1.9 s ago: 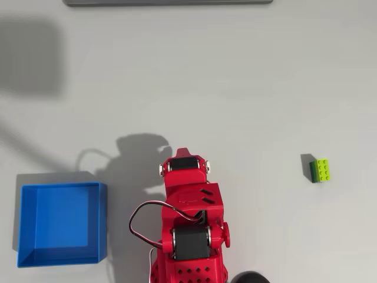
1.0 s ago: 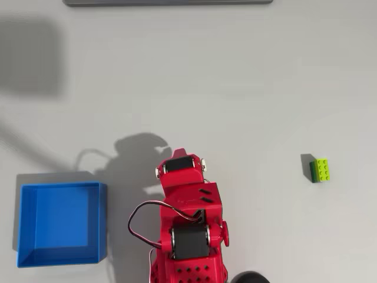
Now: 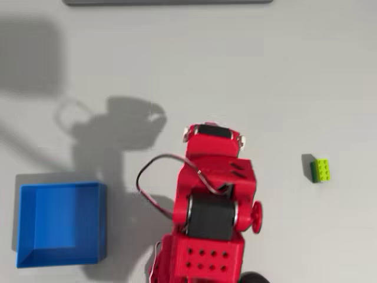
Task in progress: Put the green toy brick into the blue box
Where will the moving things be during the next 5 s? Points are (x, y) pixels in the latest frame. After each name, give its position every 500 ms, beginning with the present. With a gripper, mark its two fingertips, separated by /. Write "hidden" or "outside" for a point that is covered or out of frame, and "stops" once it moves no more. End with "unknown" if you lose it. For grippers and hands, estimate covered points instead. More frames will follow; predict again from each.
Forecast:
green toy brick: (320, 170) (320, 170) hidden (320, 170) (320, 170) (319, 170) (318, 169) (316, 170) (312, 164) (299, 136) hidden
red robot gripper: (212, 124)/(211, 131) (276, 131)/(272, 137) (325, 154)/(316, 162) (340, 158)/(317, 177) (333, 161)/(310, 178) (330, 163)/(309, 178) (327, 164)/(308, 176) (323, 165)/(309, 175) (319, 159)/(305, 168) (294, 125)/(283, 136) (237, 96)/(233, 110)

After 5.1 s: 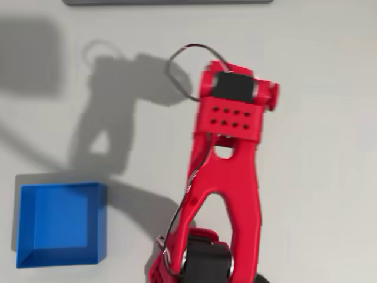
red robot gripper: (226, 90)/(223, 105) (125, 104)/(131, 117) (61, 154)/(72, 164) (48, 198)/(62, 205) (47, 205)/(66, 213) (43, 195)/(67, 206) (53, 166)/(73, 179) (101, 118)/(110, 131) (156, 103)/(158, 112) (175, 123)/(176, 130) (185, 143)/(186, 151)

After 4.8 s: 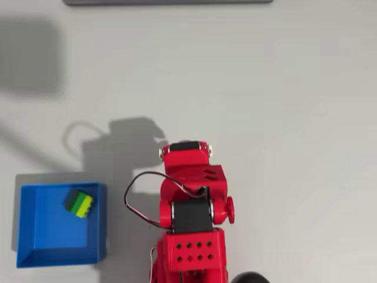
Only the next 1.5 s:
red robot gripper: (185, 141)/(186, 149) (185, 146)/(186, 153) (185, 150)/(186, 157) (184, 150)/(184, 157)

